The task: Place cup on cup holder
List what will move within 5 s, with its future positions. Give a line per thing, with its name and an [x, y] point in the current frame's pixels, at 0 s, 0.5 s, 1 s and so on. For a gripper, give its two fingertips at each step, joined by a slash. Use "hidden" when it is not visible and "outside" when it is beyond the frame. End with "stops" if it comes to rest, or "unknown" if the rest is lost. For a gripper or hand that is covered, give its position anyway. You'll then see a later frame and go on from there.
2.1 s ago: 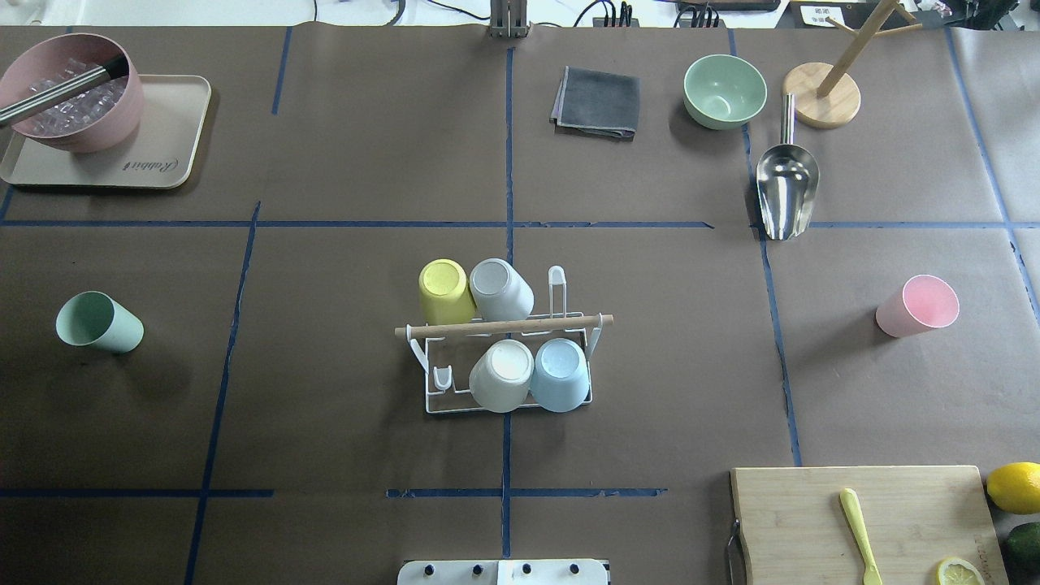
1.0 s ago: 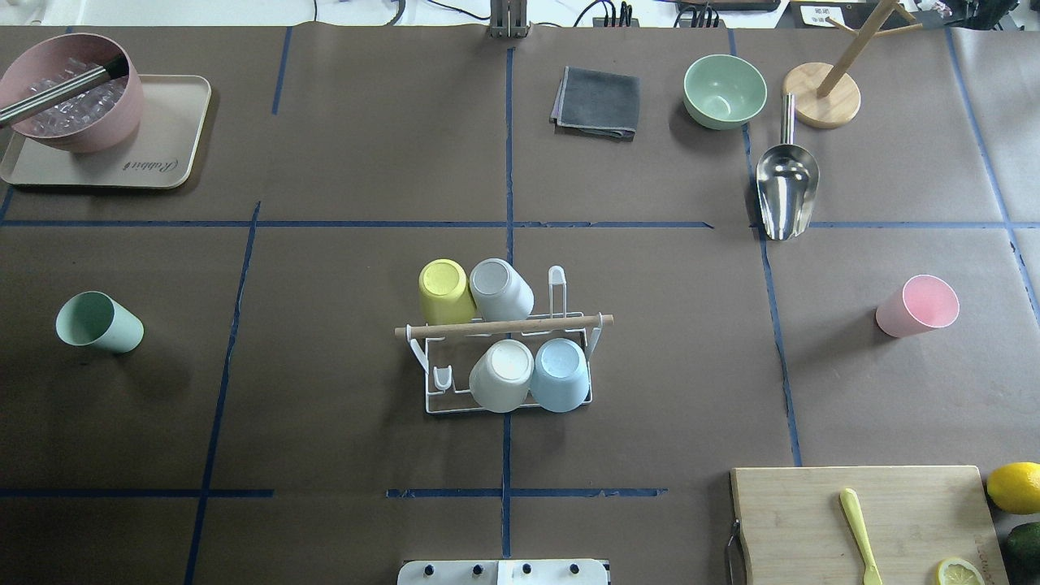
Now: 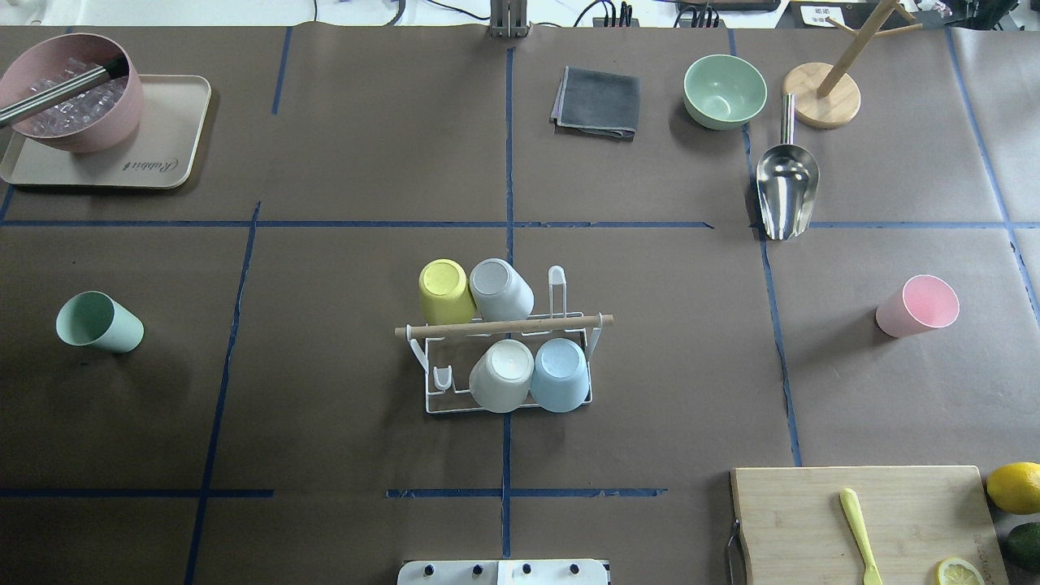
mint green cup: [99, 322] [99, 322] [99, 322] [99, 322] [99, 322] [99, 322] [99, 324] [97, 329] [95, 335] [93, 340] [90, 346]
robot's left gripper: outside outside/[13, 199] [32, 203]/[95, 226] [73, 221]/[132, 242] [83, 250]/[142, 269] [97, 269]/[153, 288] [104, 293]/[160, 311] [97, 310]/[153, 327] [88, 326]/[145, 343] [81, 344]/[138, 361] [75, 349]/[133, 366]
robot's right gripper: outside [964, 179]/[1028, 186] [932, 195]/[990, 202] [910, 231]/[965, 236] [903, 245]/[956, 251] [885, 269]/[939, 275] [876, 289]/[931, 294] [876, 303]/[930, 305] [885, 312]/[937, 310] [882, 319]/[934, 316] [882, 326]/[933, 323]

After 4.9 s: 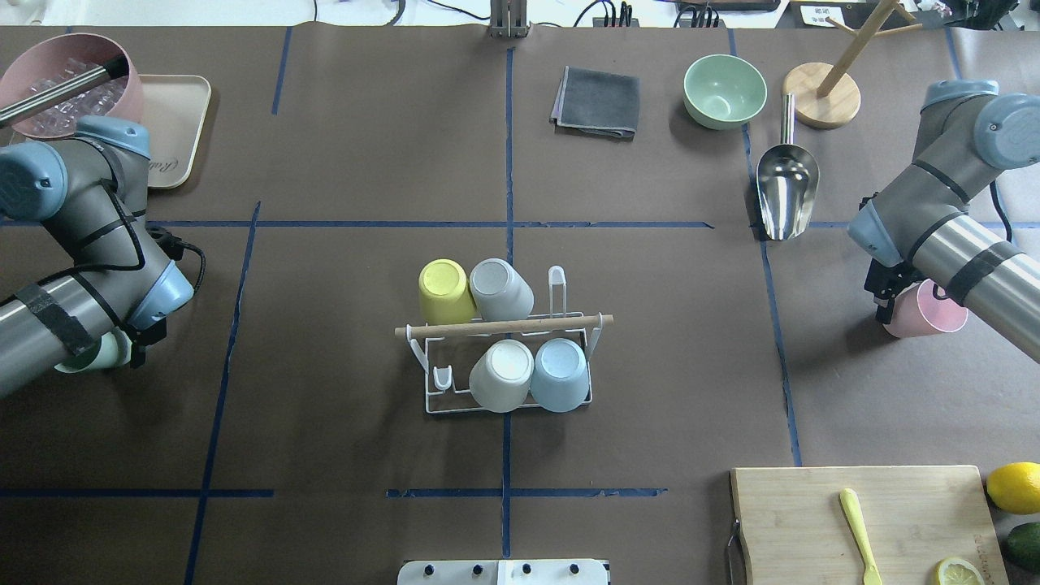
mint green cup: [91, 345] [89, 349] [87, 354] [108, 326] [140, 284] [171, 242] [219, 193] [265, 172] [309, 156] [312, 177] [334, 232]
pink cup: [926, 307] [935, 296] [943, 284] [952, 245] [961, 195] [970, 145] [947, 133] [926, 125] [905, 78] [897, 54] [818, 72]
robot's left gripper: [75, 348]/[134, 365] [72, 351]/[131, 368] [79, 362]/[121, 373] [77, 347]/[119, 357] [96, 297]/[136, 310] [167, 239]/[197, 260] [226, 188]/[247, 218] [299, 160]/[314, 196] [327, 151]/[339, 196] [340, 192]/[351, 244] [386, 283]/[400, 345]
robot's right gripper: [882, 325]/[933, 321] [888, 330]/[929, 327] [899, 312]/[937, 310] [934, 244]/[974, 243] [954, 184]/[991, 184] [938, 153]/[961, 142] [918, 149]/[928, 128] [890, 138]/[894, 108] [874, 93]/[891, 65] [859, 53]/[882, 26] [770, 75]/[790, 47]

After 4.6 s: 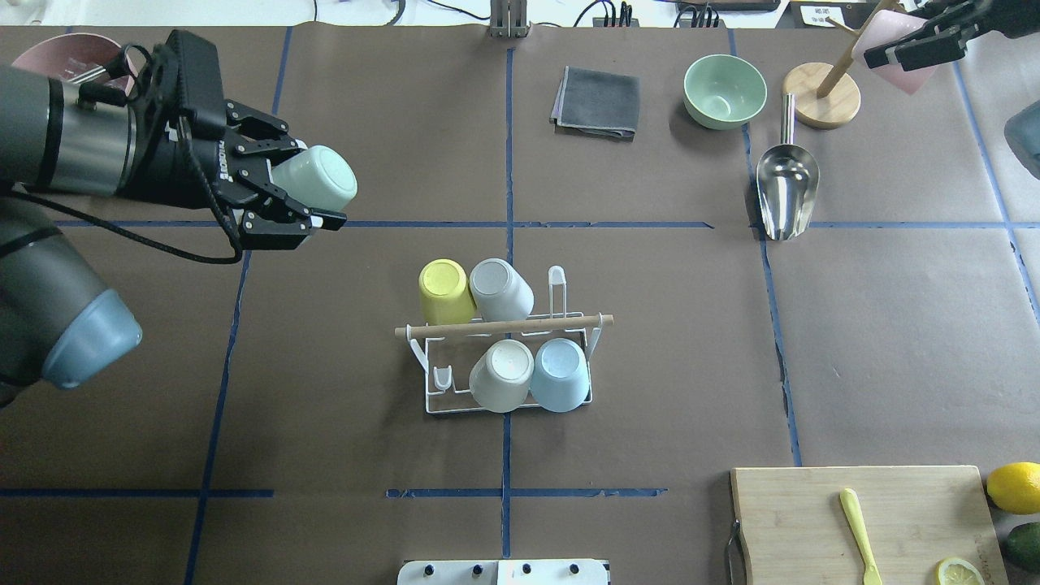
mint green cup: [312, 180] [338, 241] [363, 301] [389, 352] [418, 344] [433, 341] [432, 345] [438, 359] [441, 374] stops
pink cup: [895, 50] [806, 76] [716, 102] [631, 131] [574, 187] [538, 234] [538, 256] [540, 260] [540, 261] [545, 269] [555, 282]
robot's left gripper: [346, 207]/[357, 260] [389, 294]/[404, 356] [398, 337]/[413, 401] [423, 315]/[443, 373] [451, 307]/[471, 362] [451, 312]/[471, 363] [449, 316]/[469, 367] [448, 319]/[467, 369] [435, 308]/[463, 380] [427, 282]/[459, 357] [371, 225]/[414, 308]
robot's right gripper: [852, 49]/[875, 23] [752, 86]/[771, 58] [668, 150]/[681, 107] [597, 160]/[606, 107] [534, 218]/[542, 164] [514, 263]/[521, 210] [515, 283]/[521, 232] [518, 286]/[523, 235] [518, 286]/[524, 235] [523, 293]/[528, 243] [533, 302]/[537, 252]

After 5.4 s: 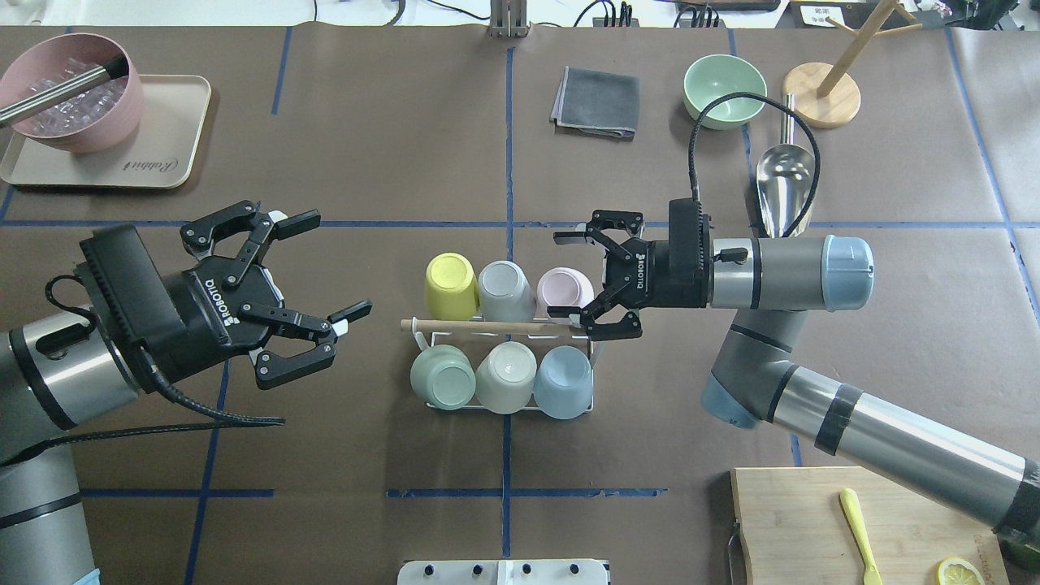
robot's left gripper: [320, 223]/[366, 302] [264, 210]/[318, 278] [197, 217]/[256, 274] [123, 237]/[182, 282] [22, 228]/[91, 252] outside/[17, 240] outside outside outside outside outside
robot's right gripper: [549, 306]/[555, 239] [568, 260]/[576, 194] [577, 190]/[595, 135] [583, 174]/[612, 132] [619, 172]/[658, 142] [668, 191]/[715, 170] [721, 184]/[775, 168] [775, 181]/[833, 167] [913, 166]/[976, 167] outside outside

